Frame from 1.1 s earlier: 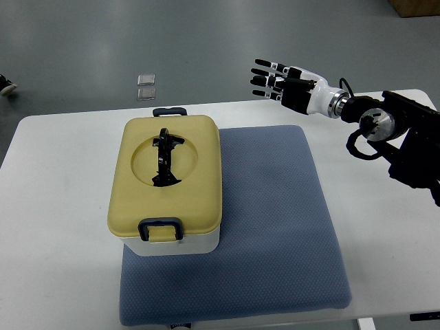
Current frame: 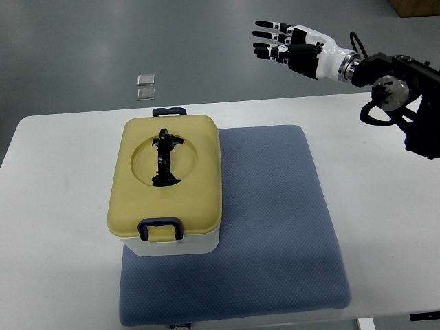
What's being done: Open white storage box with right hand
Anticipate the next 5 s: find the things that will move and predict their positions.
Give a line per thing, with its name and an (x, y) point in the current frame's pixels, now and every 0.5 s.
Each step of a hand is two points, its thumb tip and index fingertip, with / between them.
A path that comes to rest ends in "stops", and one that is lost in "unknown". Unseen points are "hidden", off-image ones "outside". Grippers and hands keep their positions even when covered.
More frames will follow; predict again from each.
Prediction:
yellow lid with black handle: (166, 173) (166, 173) (166, 173) (166, 173) (166, 173) (166, 173) (166, 173) (164, 172) (162, 172) (174, 160) (218, 134)
white and black robot hand: (255, 51)/(256, 23) (251, 46)/(243, 6) (227, 85)/(190, 29) (210, 122)/(145, 88) (190, 150)/(120, 140) (185, 155)/(123, 150) (179, 160)/(126, 159) (174, 155)/(136, 158) (169, 150)/(145, 158) (181, 133)/(163, 140) (229, 105)/(210, 108)

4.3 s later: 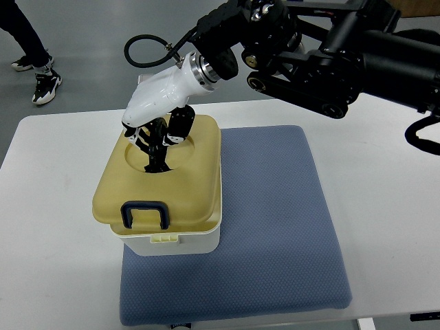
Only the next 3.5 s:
yellow lid with black handle: (159, 169) (203, 143) (246, 118) (279, 104) (282, 126) (284, 147) (279, 161) (280, 164)
white and black robot hand: (165, 143)/(147, 151) (212, 115)/(194, 119) (260, 86)/(241, 88) (296, 72)/(277, 71) (300, 98)/(283, 97) (304, 124)/(286, 122) (291, 140)/(252, 125) (282, 146)/(237, 114)

